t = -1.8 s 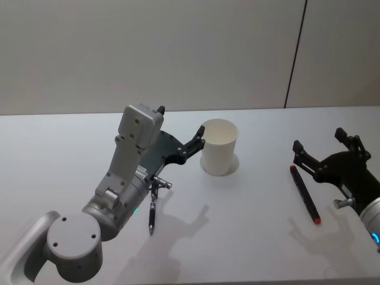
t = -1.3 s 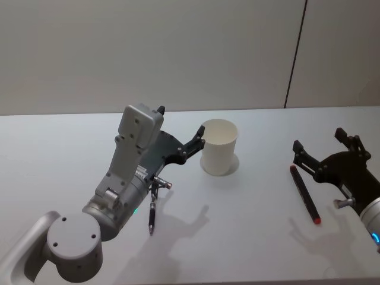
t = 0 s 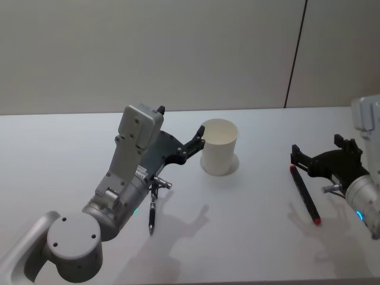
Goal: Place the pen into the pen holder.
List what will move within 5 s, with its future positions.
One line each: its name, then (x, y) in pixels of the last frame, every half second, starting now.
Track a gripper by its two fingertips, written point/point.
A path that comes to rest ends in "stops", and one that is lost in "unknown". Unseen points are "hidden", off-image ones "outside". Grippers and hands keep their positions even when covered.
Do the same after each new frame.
black marker with red ends: (305, 195) (305, 195) (305, 195) (305, 195) (305, 195) (305, 195) (305, 195) (305, 195) (303, 185) (301, 176) (298, 152)
robot's right gripper: (294, 149)/(334, 138) (300, 156)/(339, 146) (299, 159)/(336, 150) (291, 166)/(325, 159) (284, 171)/(317, 165) (281, 171)/(313, 167) (284, 172)/(306, 169) (289, 173)/(296, 172) (288, 171)/(294, 171) (288, 152)/(293, 151) (285, 124)/(291, 123)

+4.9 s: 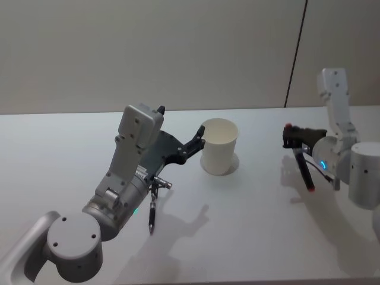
black marker with red ends: (300, 157) (292, 133) (277, 111) (251, 97) (236, 92) (229, 92) (227, 97) (224, 101) (218, 118) (215, 135) (216, 136)
robot's right gripper: (286, 131)/(292, 130) (279, 104)/(285, 103) (262, 80)/(268, 78) (236, 67)/(242, 64) (222, 63)/(228, 60) (216, 62)/(222, 60) (213, 67)/(220, 65) (212, 72)/(218, 70) (209, 77)/(217, 74) (200, 81)/(224, 70) (201, 82)/(235, 67)

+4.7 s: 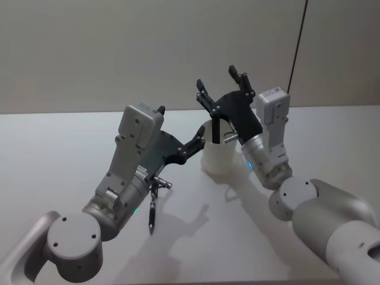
robot's left gripper: (161, 110)/(199, 130) (161, 110)/(199, 130) (161, 110)/(199, 130) (161, 110)/(199, 130) (161, 110)/(199, 130) (161, 110)/(199, 130) (161, 110)/(199, 130) (161, 111)/(199, 131) (156, 121)/(193, 139) (143, 143)/(180, 155) (136, 163)/(172, 172)
robot's right gripper: (198, 82)/(229, 68) (205, 81)/(239, 67) (225, 79)/(258, 68) (250, 87)/(284, 77) (277, 104)/(313, 92) (304, 123)/(341, 111) (317, 136)/(354, 123) (321, 140)/(359, 128) stops

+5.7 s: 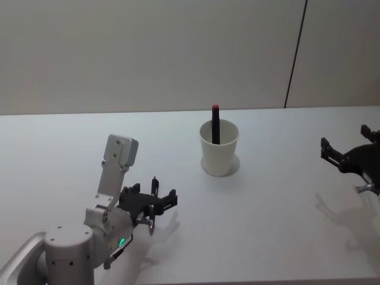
black and silver ballpoint pen: (153, 205) (153, 205) (153, 205) (153, 205) (153, 205) (153, 205) (154, 204) (156, 202) (159, 185) (163, 156) (167, 128)
robot's left gripper: (137, 188)/(172, 194) (137, 203)/(171, 209) (133, 209)/(167, 217) (131, 209)/(165, 217) (132, 208)/(165, 217) (139, 211)/(163, 217) (148, 213)/(156, 216) (149, 214)/(154, 215) (143, 199)/(148, 200) (139, 171)/(144, 173) (154, 143)/(159, 145)

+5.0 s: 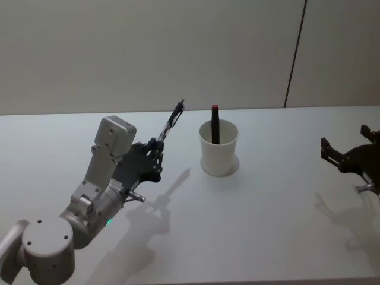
black and silver ballpoint pen: (167, 128) (201, 114) (231, 111) (258, 116) (276, 124) (281, 130) (283, 133) stops
robot's left gripper: (154, 143)/(159, 145) (180, 126)/(185, 130) (215, 123)/(219, 127) (238, 128)/(242, 133) (252, 137)/(255, 142) (257, 143)/(260, 148) (258, 145)/(261, 150) stops
robot's right gripper: (323, 142)/(361, 129) (323, 142)/(361, 129) (323, 142)/(361, 129) (323, 142)/(361, 129) (323, 142)/(361, 129) (323, 142)/(361, 129) (323, 141)/(361, 128) (323, 147)/(360, 133) (319, 156)/(352, 142) (314, 159)/(340, 147) (304, 154)/(326, 145)

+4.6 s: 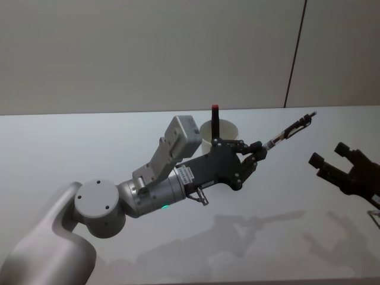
black and silver ballpoint pen: (284, 134) (284, 134) (284, 134) (284, 134) (284, 134) (284, 134) (284, 134) (284, 135) (285, 137) (288, 135) (287, 116)
robot's left gripper: (258, 146)/(262, 152) (258, 146)/(262, 152) (258, 146)/(262, 152) (258, 146)/(262, 152) (258, 146)/(262, 152) (258, 146)/(262, 152) (258, 146)/(262, 152) (258, 146)/(262, 152) (255, 137)/(270, 159) (251, 131)/(273, 167) (251, 131)/(273, 167)
robot's right gripper: (311, 158)/(337, 147) (302, 152)/(324, 143) (292, 138)/(312, 132) (285, 127)/(303, 123) (280, 124)/(298, 121) (279, 125)/(293, 122) (285, 121)/(291, 121) (287, 122)/(290, 121) (288, 121)/(291, 120) (292, 114)/(296, 113) (288, 96)/(292, 95)

